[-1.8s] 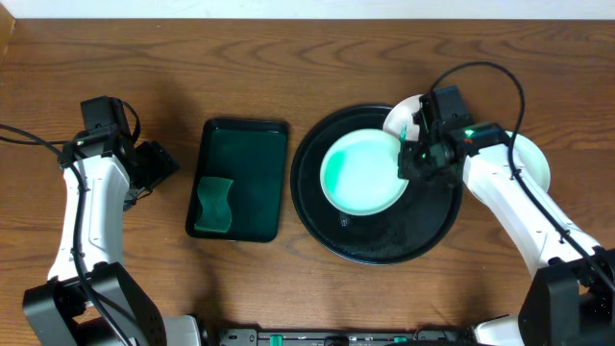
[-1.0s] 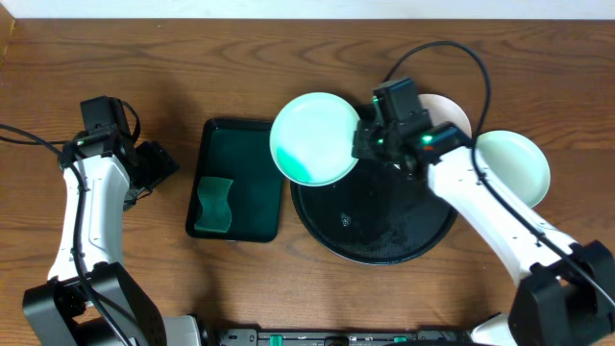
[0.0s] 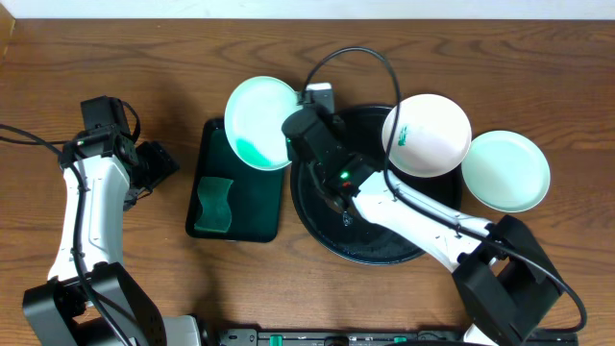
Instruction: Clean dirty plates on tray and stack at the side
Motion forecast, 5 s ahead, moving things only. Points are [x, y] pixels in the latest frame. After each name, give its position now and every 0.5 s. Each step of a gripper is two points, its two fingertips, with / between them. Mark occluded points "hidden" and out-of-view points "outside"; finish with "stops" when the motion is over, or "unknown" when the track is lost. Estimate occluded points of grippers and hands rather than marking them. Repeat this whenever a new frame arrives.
mint green plate: [263, 123] [252, 120] [252, 115] [252, 111] [251, 110] [251, 109] [253, 110] [258, 118] [265, 134] [332, 120] [421, 106]
robot's right gripper: [305, 116]/[305, 116] [287, 97]/[287, 97] [268, 91]/[268, 91] [263, 90]/[263, 90] [263, 89]/[263, 89] [263, 88]/[263, 88] [268, 88]/[268, 88] [287, 107]/[287, 107] [303, 112]/[303, 112] [360, 100]/[360, 100] [472, 109]/[472, 109]

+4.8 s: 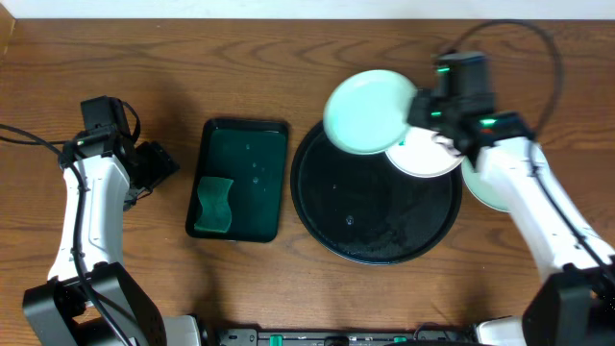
mint green plate: [372, 111] [473, 122] [516, 126] [524, 118] stops
white plate with green stain: [427, 136] [429, 134] [436, 124] [441, 115] [441, 115] [441, 116] [442, 116] [442, 116] [435, 117] [400, 124] [377, 138]
robot's right gripper: [419, 103]/[419, 103] [544, 139]/[544, 139] [577, 161]/[577, 161] [500, 127]/[519, 135] [463, 117]/[485, 116] [408, 136]/[426, 127] [403, 131]/[416, 123] [407, 131]/[413, 127] [406, 132]/[406, 132] [356, 150]/[356, 150] [334, 160]/[334, 160]

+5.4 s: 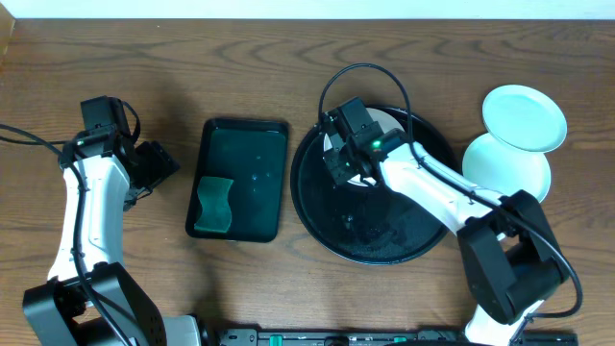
mint green plate: [524, 118] [524, 118] [524, 118] [524, 118] [524, 118] [522, 134] [514, 165] [509, 179] stops
robot's right gripper: [329, 164]/[344, 156] [406, 114]/[430, 108] [475, 126]/[495, 122] [493, 130]/[508, 128] [490, 138]/[500, 136] [492, 145]/[493, 145] [477, 176]/[477, 176] [463, 186]/[463, 185] [444, 188]/[471, 186] [426, 152]/[465, 152] [409, 141]/[424, 142]

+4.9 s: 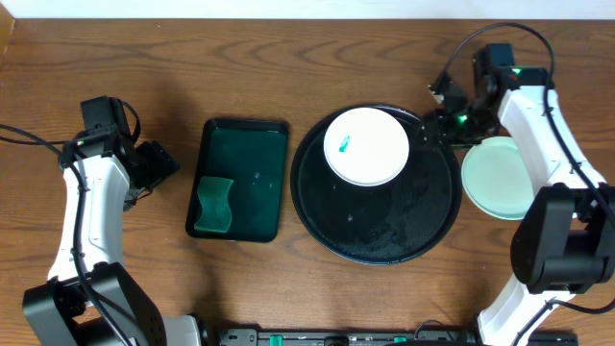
white plate with green stain: [366, 146] [366, 146] [367, 147] [372, 150] [380, 156] [382, 160] stops
robot's right gripper: [412, 143]/[427, 144] [395, 137]/[406, 138] [404, 144]/[412, 145] [410, 154]/[410, 154] [425, 160]/[425, 160] [421, 161]/[434, 158] [422, 165]/[428, 165] [421, 162]/[421, 162] [412, 166]/[428, 166] [418, 169]/[421, 169] [419, 169]/[419, 169]

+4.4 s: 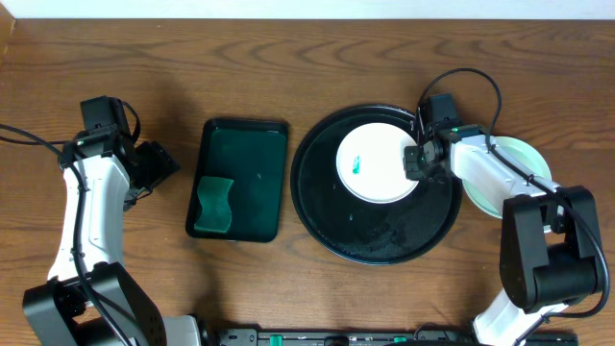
robot's left gripper: [135, 193]/[165, 168] [135, 193]/[165, 168] [125, 190]/[156, 166] [135, 188]/[164, 162] [179, 192]/[208, 170] [209, 186]/[246, 173] [209, 186]/[246, 173] [208, 182]/[237, 173] [209, 184]/[234, 179] [208, 199]/[233, 195] [207, 203]/[228, 198]

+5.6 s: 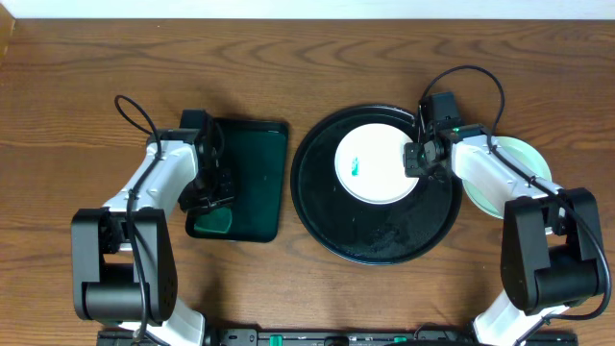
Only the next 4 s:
green sponge: [214, 205] [214, 205] [214, 205] [214, 205] [214, 205] [215, 205] [214, 202] [225, 191] [239, 177]
robot's left gripper: [209, 211]/[227, 206] [210, 211]/[229, 206] [207, 206]/[228, 201] [207, 206]/[226, 201] [204, 209]/[221, 204] [208, 211]/[223, 206] [214, 209]/[216, 209] [205, 180]/[207, 180] [229, 171]/[232, 171]

